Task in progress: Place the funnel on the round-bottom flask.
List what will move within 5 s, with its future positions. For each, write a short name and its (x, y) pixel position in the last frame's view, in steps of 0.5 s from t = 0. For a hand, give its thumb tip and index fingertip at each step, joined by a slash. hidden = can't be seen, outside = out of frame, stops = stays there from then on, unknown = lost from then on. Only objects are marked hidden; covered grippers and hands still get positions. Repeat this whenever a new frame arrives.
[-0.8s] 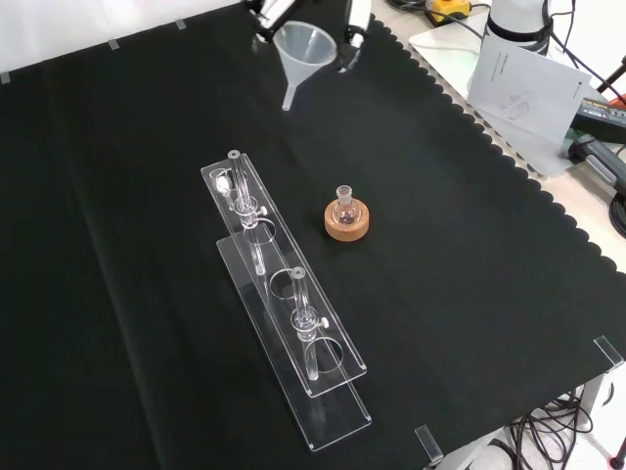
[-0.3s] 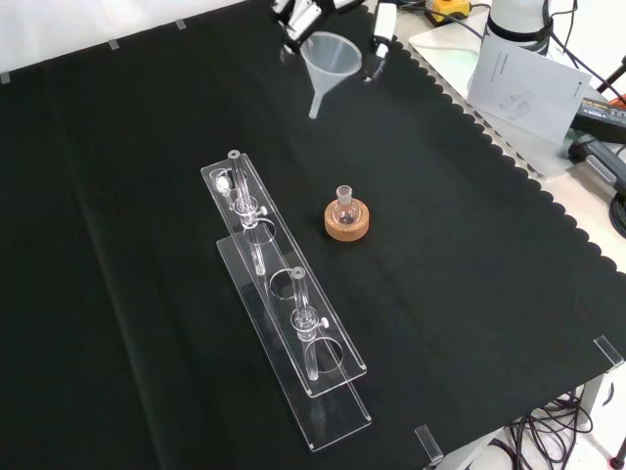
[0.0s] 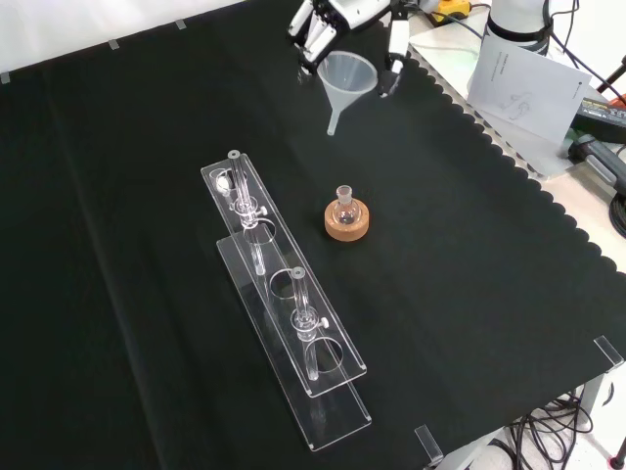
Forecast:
translucent plastic funnel: (345, 84) (356, 115) (358, 127) (361, 139) (361, 148) (357, 150) (350, 148) (349, 154) (349, 159) (352, 163) (349, 164)
white five-fingered robot hand: (384, 93)/(304, 76) (392, 120)/(318, 113) (394, 133)/(321, 126) (397, 145)/(323, 140) (397, 154)/(324, 149) (392, 157)/(320, 150) (385, 154)/(314, 149) (385, 160)/(314, 154) (384, 165)/(314, 160) (387, 167)/(317, 164) (384, 171)/(314, 165)

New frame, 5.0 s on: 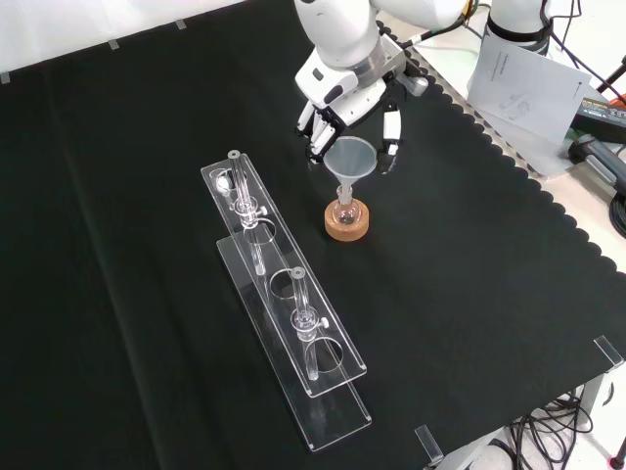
white five-fingered robot hand: (384, 171)/(314, 165) (385, 173)/(315, 168) (378, 166)/(307, 160) (381, 170)/(312, 164) (387, 176)/(318, 170) (386, 179)/(316, 173) (385, 182)/(314, 176) (386, 183)/(311, 178) (390, 180)/(306, 176) (394, 177)/(300, 174) (393, 163)/(293, 157)

